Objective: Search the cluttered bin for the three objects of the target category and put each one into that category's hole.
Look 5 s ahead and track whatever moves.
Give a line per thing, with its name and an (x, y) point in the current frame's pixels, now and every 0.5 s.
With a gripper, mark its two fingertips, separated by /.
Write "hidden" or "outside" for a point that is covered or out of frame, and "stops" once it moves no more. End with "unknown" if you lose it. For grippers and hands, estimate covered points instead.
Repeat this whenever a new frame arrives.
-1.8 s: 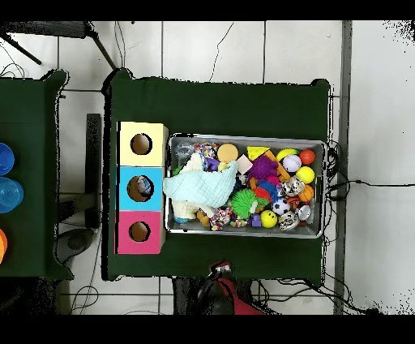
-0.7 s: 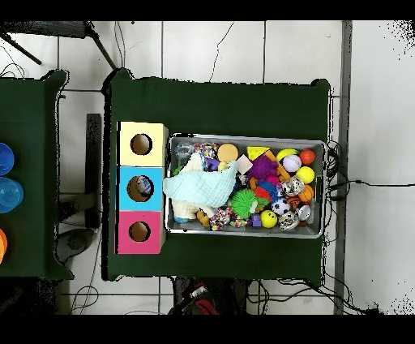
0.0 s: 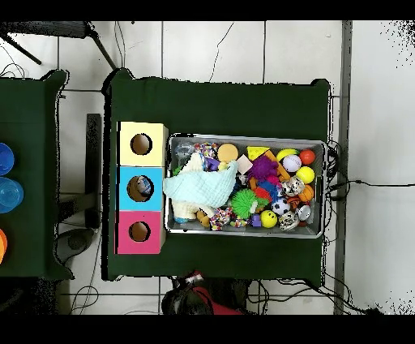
gripper: (199, 274)/(203, 286) (197, 266)/(200, 278) (197, 258)/(199, 270) (205, 257)/(207, 269) (207, 255)/(210, 266) (214, 246)/(220, 257) (214, 241)/(220, 252) (224, 231)/(228, 242) (231, 220)/(235, 231) (242, 233)/(246, 244) (246, 243)/(251, 254)

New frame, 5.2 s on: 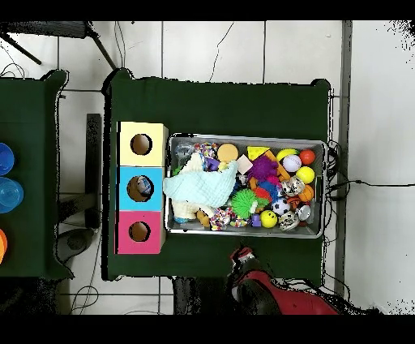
gripper: (246, 246)/(252, 257) (255, 267)/(262, 277) (255, 279)/(264, 288) (248, 291)/(259, 298) (246, 304)/(257, 311) (251, 302)/(260, 310) (252, 300)/(260, 309) (224, 286)/(232, 296) (219, 291)/(226, 300) (228, 290)/(235, 301) (231, 291)/(237, 303)

